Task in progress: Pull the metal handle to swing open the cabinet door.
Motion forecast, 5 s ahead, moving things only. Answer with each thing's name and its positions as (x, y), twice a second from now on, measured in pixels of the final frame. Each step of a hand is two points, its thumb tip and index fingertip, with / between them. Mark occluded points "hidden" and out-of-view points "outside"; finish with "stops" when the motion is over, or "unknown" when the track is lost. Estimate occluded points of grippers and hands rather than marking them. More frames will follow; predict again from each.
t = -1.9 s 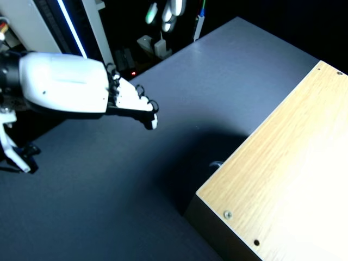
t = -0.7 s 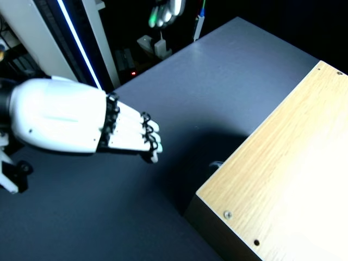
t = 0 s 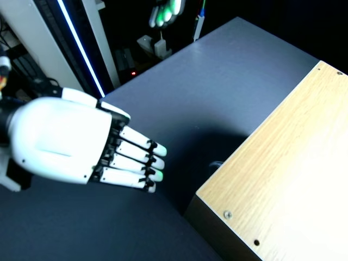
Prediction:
left robot hand: (129, 119)/(165, 153) (139, 123)/(168, 163) (141, 139)/(163, 182) (141, 149)/(158, 190) (148, 154)/(162, 190) (168, 134)/(190, 167) (182, 145)/(204, 182) (181, 153)/(202, 187) (187, 150)/(207, 181) (194, 148)/(213, 176) (191, 141)/(209, 170)

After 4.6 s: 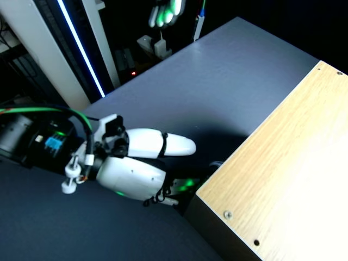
reddish-brown cabinet door with metal handle: (231, 152) (228, 147) (226, 142) (223, 136) (219, 129) (221, 133) (222, 135) stops
left robot hand: (195, 147)/(214, 175) (190, 139)/(207, 169) (184, 131)/(200, 163) (178, 121)/(194, 153) (169, 112)/(187, 144) (164, 117)/(182, 152) (158, 122)/(178, 159) (148, 120)/(170, 154) (131, 126)/(159, 162) (115, 144)/(143, 181) (115, 160)/(143, 199)

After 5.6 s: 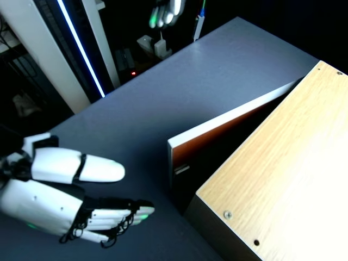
reddish-brown cabinet door with metal handle: (222, 135) (222, 135) (222, 135) (222, 135) (220, 129) (216, 117) (216, 107) (217, 98) (220, 90) (225, 84) (228, 81)
left robot hand: (125, 172)/(154, 209) (141, 171)/(168, 205) (149, 168)/(174, 199) (157, 165)/(179, 194) (156, 148)/(180, 177) (151, 126)/(176, 153) (150, 107)/(174, 134) (150, 89)/(176, 114) (150, 75)/(175, 99) (155, 68)/(179, 91) (161, 61)/(185, 83)

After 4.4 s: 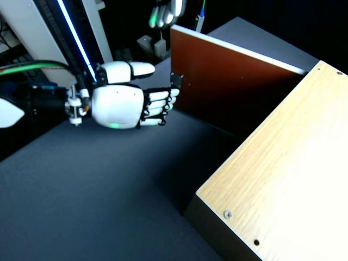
reddish-brown cabinet door with metal handle: (225, 84) (227, 81) (230, 79) (234, 77) (238, 74) (240, 73) stops
left robot hand: (154, 69)/(179, 92) (161, 62)/(184, 84) (167, 55)/(190, 76) (172, 49)/(194, 70) (173, 44)/(194, 63) (179, 38)/(200, 57) (177, 45)/(199, 65) (174, 54)/(197, 75) (165, 72)/(190, 92) (161, 89)/(187, 109) (160, 94)/(186, 114)

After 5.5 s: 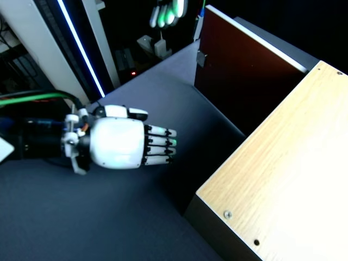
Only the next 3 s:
left robot hand: (147, 115)/(176, 134) (136, 125)/(166, 140) (130, 110)/(159, 125) (124, 95)/(153, 109) (117, 78)/(147, 90) (113, 63)/(143, 71) (109, 57)/(139, 63)

